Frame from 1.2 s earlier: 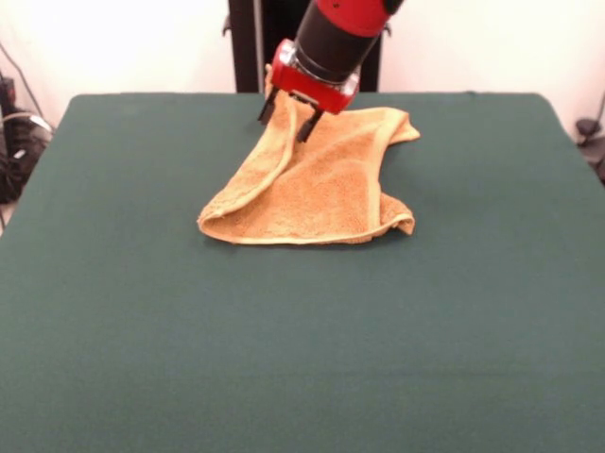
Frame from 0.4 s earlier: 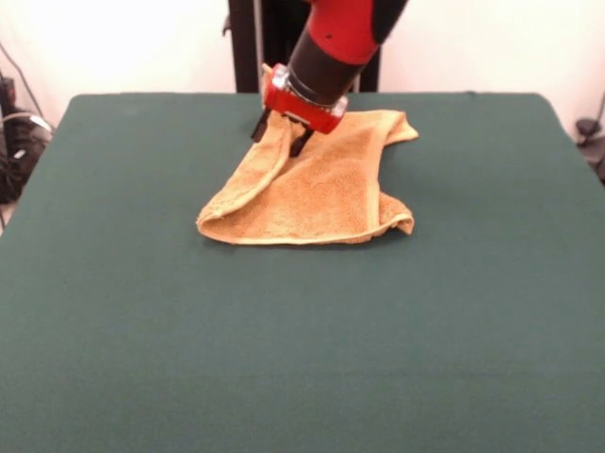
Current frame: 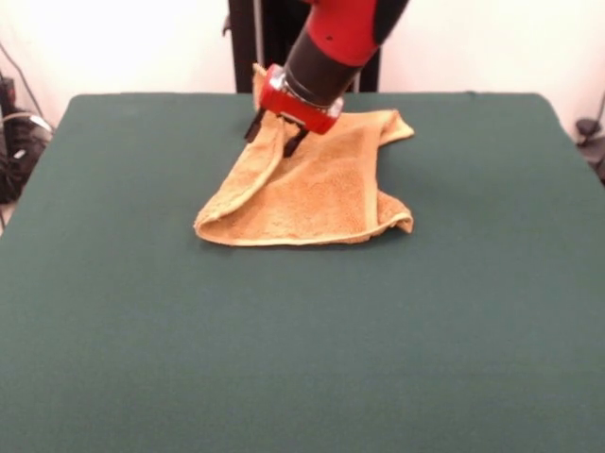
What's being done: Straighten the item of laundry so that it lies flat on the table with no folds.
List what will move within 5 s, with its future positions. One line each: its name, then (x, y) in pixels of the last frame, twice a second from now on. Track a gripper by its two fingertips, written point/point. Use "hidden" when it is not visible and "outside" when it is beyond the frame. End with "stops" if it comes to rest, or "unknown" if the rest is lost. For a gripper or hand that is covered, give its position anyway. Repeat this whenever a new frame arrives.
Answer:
orange towel: (308, 178) (272, 176) (214, 171) (180, 172) (157, 172) (151, 173) (150, 173) (151, 175) (153, 175) (171, 180) (249, 189)
gripper: (279, 156)/(254, 143) (238, 158)/(212, 146) (166, 164)/(138, 153) (137, 163)/(109, 154) (110, 166)/(80, 154) (87, 164)/(87, 164) (86, 166)/(86, 166) (86, 166)/(86, 166) (90, 167)/(90, 167) (107, 172)/(107, 172) (179, 181)/(179, 181)

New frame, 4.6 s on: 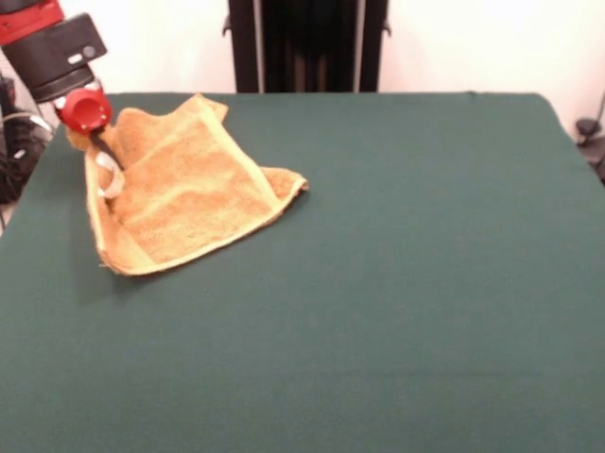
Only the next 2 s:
orange towel: (176, 181) (268, 192) (329, 196) (361, 194) (365, 188)
gripper: (116, 174)/(116, 174) (196, 181)/(196, 181) (274, 168)/(274, 168) (317, 154)/(317, 154) (315, 142)/(315, 142)

